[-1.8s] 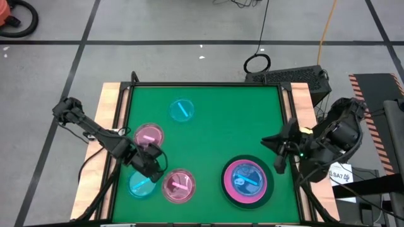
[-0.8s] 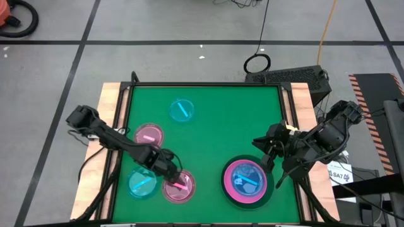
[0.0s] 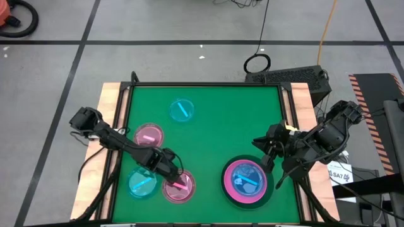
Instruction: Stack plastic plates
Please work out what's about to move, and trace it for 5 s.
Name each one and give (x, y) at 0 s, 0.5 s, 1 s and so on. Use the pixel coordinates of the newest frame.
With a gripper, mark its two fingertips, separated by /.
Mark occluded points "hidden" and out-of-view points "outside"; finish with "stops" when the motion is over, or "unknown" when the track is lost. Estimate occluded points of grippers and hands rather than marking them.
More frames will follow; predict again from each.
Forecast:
translucent pink plate: (179, 186) (182, 187) (184, 187) (190, 184) (199, 173) (209, 160) (217, 147) (226, 133) (230, 133) stops
robot's left gripper: (165, 168)/(172, 174) (166, 171)/(172, 176) (175, 178)/(175, 179) (177, 175)/(177, 175) (182, 167)/(182, 167) (198, 149)/(198, 149) (203, 129)/(203, 129) (210, 126)/(210, 126) (214, 127)/(214, 127) stops
robot's right gripper: (252, 142)/(253, 140) (252, 142)/(253, 140) (252, 142)/(253, 140) (252, 142)/(253, 140) (258, 142)/(259, 140) (260, 139)/(263, 138) (249, 132)/(256, 128) (246, 128)/(254, 124) (251, 126)/(260, 123) (246, 128)/(255, 124) (241, 126)/(248, 123)

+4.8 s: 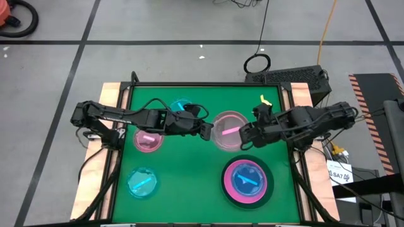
translucent pink plate: (230, 131) (230, 131) (233, 136) (241, 148) (249, 160) (253, 171) (251, 178) (250, 180) stops
robot's left gripper: (214, 125)/(214, 125) (214, 125)/(214, 125) (212, 125)/(215, 126) (211, 127)/(216, 130) (206, 133)/(211, 136) (205, 135)/(210, 138) (204, 140)/(209, 144) (203, 144)/(208, 148) (203, 144)/(208, 148) (198, 144)/(204, 147) (188, 146)/(194, 149)
robot's right gripper: (243, 126)/(252, 123) (243, 125)/(245, 124) (247, 124)/(247, 124) (261, 128)/(261, 128) (269, 145)/(269, 145) (260, 163)/(260, 163) (255, 171)/(255, 171) (257, 167)/(257, 167) (257, 167)/(259, 164) (256, 170)/(260, 164) (253, 173)/(258, 165)

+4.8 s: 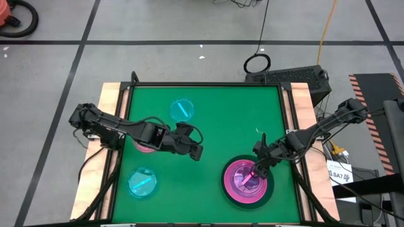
translucent blue plate: (182, 110) (182, 110) (182, 110) (182, 110) (182, 110) (182, 110) (186, 112) (191, 114) (208, 116) (222, 134) (232, 155)
robot's left gripper: (197, 144)/(203, 148) (175, 146)/(180, 151) (165, 122)/(169, 127) (164, 99)/(169, 101) (168, 99)/(173, 101) (170, 100)/(175, 102) (172, 102)/(174, 102) (180, 106)/(181, 106) (197, 103)/(197, 103) (212, 119)/(212, 119) (217, 143)/(217, 143)
robot's right gripper: (255, 172)/(260, 163) (250, 171)/(253, 165) (246, 167)/(250, 161) (244, 162)/(248, 158) (243, 160)/(248, 156) (244, 159)/(248, 156) (244, 160)/(248, 156) (244, 160)/(248, 156) (247, 156)/(249, 152) (254, 154)/(254, 152) (263, 159)/(263, 159)

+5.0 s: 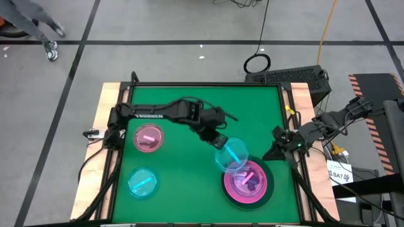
translucent blue plate: (232, 155) (244, 162) (250, 172) (250, 174) (249, 177) stops
robot's left gripper: (217, 143)/(217, 143) (227, 154)/(227, 154) (234, 165)/(234, 165) (237, 167)/(237, 167) (234, 170)/(237, 171) (212, 165)/(216, 168) (196, 153)/(199, 156) (181, 134)/(184, 137) (158, 135)/(161, 138) (155, 139)/(162, 145) (156, 142)/(164, 147)
robot's right gripper: (263, 159)/(263, 159) (270, 152)/(270, 152) (271, 152)/(271, 152) (270, 151)/(270, 151) (270, 150)/(270, 150) (267, 150)/(267, 150) (261, 153)/(261, 153) (258, 149)/(258, 149) (255, 146)/(255, 146) (249, 149)/(249, 149) (246, 151)/(246, 151)

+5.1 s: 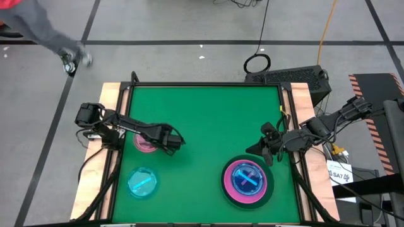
translucent pink plate: (148, 137) (148, 137) (153, 136) (181, 124) (204, 126) (226, 162) (237, 173) (245, 176) stops
robot's left gripper: (157, 141)/(164, 145) (159, 143)/(163, 146) (164, 144)/(164, 144) (184, 135)/(184, 136) (197, 141)/(197, 141) (210, 173)/(210, 174) (222, 183)/(222, 183) (233, 186)/(232, 186) (239, 179)/(236, 186) (226, 172)/(227, 181) (187, 172)/(191, 177)
robot's right gripper: (246, 151)/(246, 151) (246, 151)/(246, 151) (246, 151)/(246, 151) (246, 151)/(246, 151) (251, 143)/(251, 143) (254, 137)/(254, 137) (254, 138)/(254, 138) (254, 138)/(254, 138) (254, 138)/(254, 138) (257, 138)/(257, 138) (260, 140)/(260, 140)

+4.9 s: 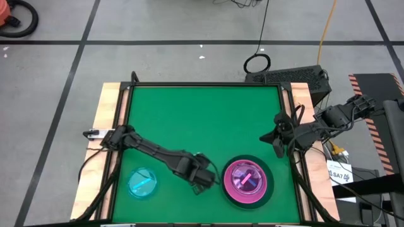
translucent blue plate: (142, 183) (142, 183) (142, 183) (142, 183) (140, 182) (150, 176) (167, 166) (185, 156) (212, 153) (221, 156) (222, 158)
robot's left gripper: (193, 170)/(197, 176) (175, 178)/(178, 181) (154, 188)/(158, 190) (151, 184)/(155, 186) (149, 181)/(155, 183) (150, 181)/(154, 182) (150, 179)/(150, 179) (177, 172)/(177, 172) (204, 168)/(204, 168) (208, 168)/(208, 168) (208, 167)/(208, 167)
robot's right gripper: (259, 139)/(259, 139) (263, 148)/(263, 148) (263, 151)/(263, 151) (259, 149)/(259, 149) (259, 149)/(259, 149) (259, 149)/(259, 149) (259, 149)/(259, 149) (258, 145)/(258, 145) (253, 144)/(253, 144) (248, 146)/(251, 146) (241, 151)/(245, 151)

